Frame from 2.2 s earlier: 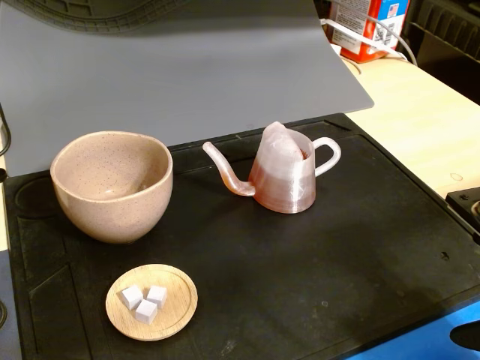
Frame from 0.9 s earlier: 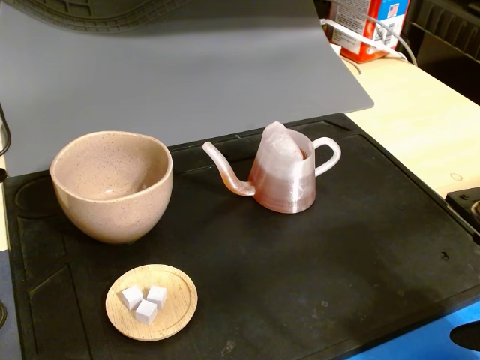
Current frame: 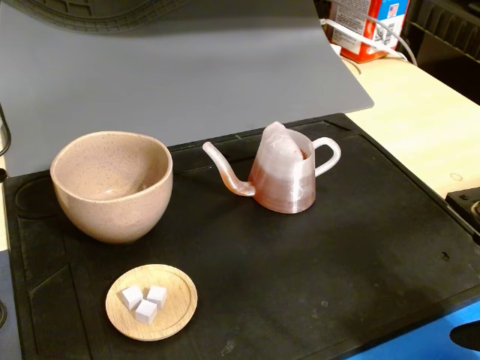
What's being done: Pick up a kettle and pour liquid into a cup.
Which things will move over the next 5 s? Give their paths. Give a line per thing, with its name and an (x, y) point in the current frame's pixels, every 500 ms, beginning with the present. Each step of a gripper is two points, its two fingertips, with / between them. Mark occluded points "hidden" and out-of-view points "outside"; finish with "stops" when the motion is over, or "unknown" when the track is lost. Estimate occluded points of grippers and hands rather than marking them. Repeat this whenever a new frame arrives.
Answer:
gripper: outside outside outside outside outside (467, 314)/(467, 314) (412, 221)/(411, 221) (391, 207)/(390, 207) (366, 177)/(355, 179) (354, 138)/(343, 142) (351, 144)/(326, 155)

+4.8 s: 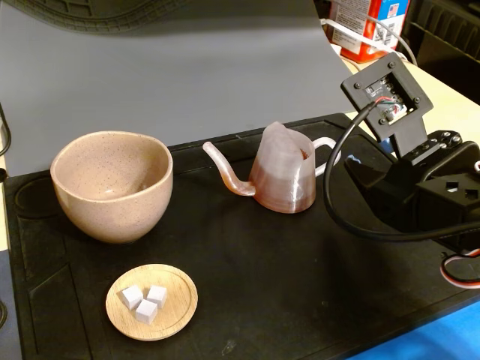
translucent pink kettle: (279, 169) (279, 169) (279, 169) (276, 169) (276, 169) (276, 169) (276, 169) (276, 169) (275, 169) (274, 168) (270, 161)
gripper: (351, 144)/(328, 154) (339, 133)/(314, 143) (336, 125)/(312, 138) (318, 141)/(295, 155) (329, 138)/(305, 152) (324, 142)/(301, 155) (321, 132)/(298, 145) (321, 131)/(299, 146) (331, 130)/(329, 131) (331, 130)/(329, 131) (325, 117)/(323, 118)

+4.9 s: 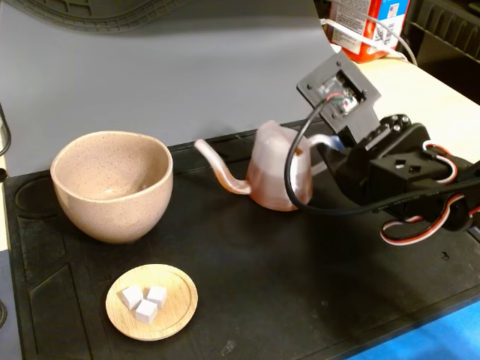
translucent pink kettle: (274, 167) (253, 136) (248, 112) (242, 93) (246, 96) (246, 95) (223, 85) (231, 85) (239, 85) (235, 83) (233, 70)
gripper: (328, 125)/(326, 126) (308, 93)/(306, 94) (315, 57)/(313, 57) (303, 56)/(301, 57) (301, 53)/(299, 54) (295, 33)/(293, 35) (251, 4)/(250, 7) (251, 3)/(250, 6) (261, 4)/(260, 7) (261, 5)/(260, 7) (271, 5)/(269, 7)

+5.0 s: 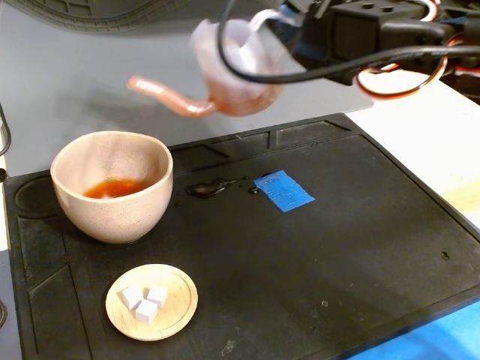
translucent pink kettle: (233, 70) (254, 97) (267, 130) (277, 151) (281, 156) (284, 159) (284, 160) (285, 161) (286, 163) stops
gripper: (271, 5)/(269, 7) (304, 52)/(303, 53) (329, 124)/(327, 125) (335, 131)/(333, 132) (336, 133)/(334, 134) (338, 131)/(337, 132) (338, 131)/(337, 132) (338, 131)/(336, 132) (336, 131)/(312, 147) (328, 141)/(304, 158) (332, 152)/(308, 169)

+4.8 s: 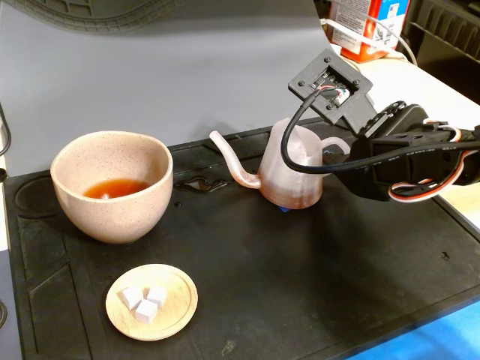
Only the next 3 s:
gripper: (328, 143)/(303, 160) (349, 153)/(323, 171) (406, 85)/(400, 88) (430, 70)/(430, 70) (433, 195)/(432, 195) (471, 330)/(470, 330) outside

